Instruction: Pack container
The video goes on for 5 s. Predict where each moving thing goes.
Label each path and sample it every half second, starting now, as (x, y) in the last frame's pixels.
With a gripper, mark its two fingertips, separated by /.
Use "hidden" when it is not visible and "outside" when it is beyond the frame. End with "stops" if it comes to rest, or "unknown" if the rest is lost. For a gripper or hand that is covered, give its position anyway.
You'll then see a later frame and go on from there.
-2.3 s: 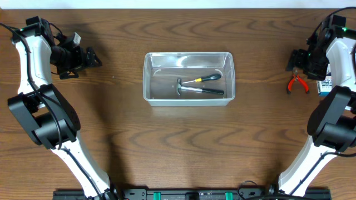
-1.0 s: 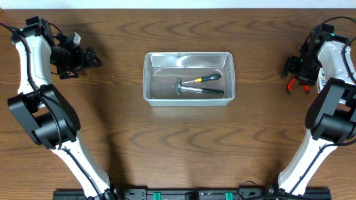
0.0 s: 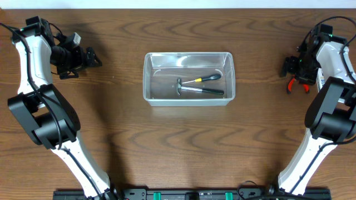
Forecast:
red-handled pliers: (298, 83) (298, 83) (298, 83) (297, 82) (297, 81) (296, 80) (265, 36) (229, 41) (202, 58) (203, 73) (204, 83)
robot's right gripper: (281, 76)/(299, 82) (279, 79)/(296, 85) (281, 79)/(294, 84) (283, 79)/(292, 82) (287, 80)/(288, 81) (287, 79)/(288, 79) (260, 35)/(261, 35) (207, 44)/(208, 43) (201, 66)/(202, 64) (202, 79)/(203, 78) (200, 84)/(201, 82)

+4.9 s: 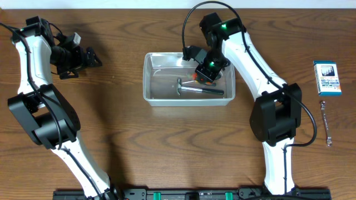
red-handled pliers: (203, 78) (207, 94) stops
robot's right gripper: (200, 82)/(201, 80) (199, 87)/(201, 84) (194, 76)/(204, 66) (219, 44)/(244, 33) (258, 30)/(293, 25) (289, 55)/(331, 53) (311, 89)/(350, 100) (316, 87)/(351, 102) (305, 93)/(339, 101) (302, 88)/(335, 94) (301, 100)/(335, 103)

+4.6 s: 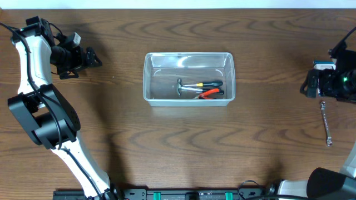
robot's right gripper: (301, 92)/(334, 97) (300, 104)/(333, 107) (302, 100)/(336, 103) (302, 101)/(334, 95) (310, 113)/(342, 111) (318, 116)/(348, 117) (312, 117)/(340, 118) (312, 113)/(338, 112) (314, 119)/(341, 119) (318, 124)/(346, 125) (314, 127)/(340, 129)

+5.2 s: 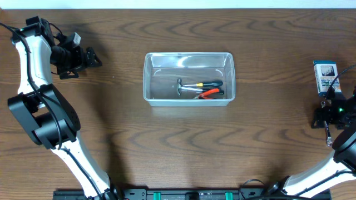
silver wrench: (326, 123) (326, 123) (326, 123) (326, 123) (326, 123) (326, 123) (324, 123) (324, 121) (319, 71) (256, 36) (208, 49)
robot's right gripper: (314, 127)/(340, 128) (316, 127)/(342, 128) (317, 127)/(342, 128) (315, 129)/(339, 130) (319, 130)/(336, 130) (323, 129)/(331, 130) (324, 128)/(326, 128) (325, 127)/(326, 127) (325, 79)/(326, 79) (254, 39)/(255, 38) (206, 58)/(206, 57)

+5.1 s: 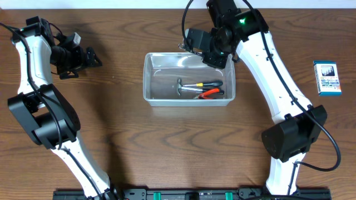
silver wrench: (200, 54) (200, 66) (199, 78) (198, 90) (197, 95) stops
robot's right gripper: (205, 60)/(205, 59) (203, 72)/(204, 71) (203, 80)/(204, 77) (202, 77)/(203, 74) (233, 53)/(252, 30) (300, 46)/(334, 42) (347, 54)/outside (334, 62)/outside (320, 68)/(347, 69) (323, 71)/(351, 72) (317, 77)/(343, 79)

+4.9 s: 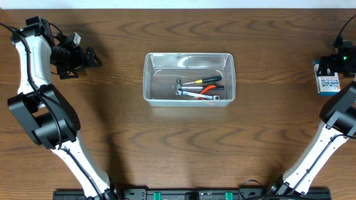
robot's right gripper: (319, 75)/(345, 76) (316, 79)/(342, 80) (318, 80)/(343, 81) (316, 83)/(341, 84) (316, 82)/(341, 83) (319, 82)/(343, 82) (318, 82)/(343, 83) (318, 83)/(343, 83) (318, 84)/(340, 84) stops

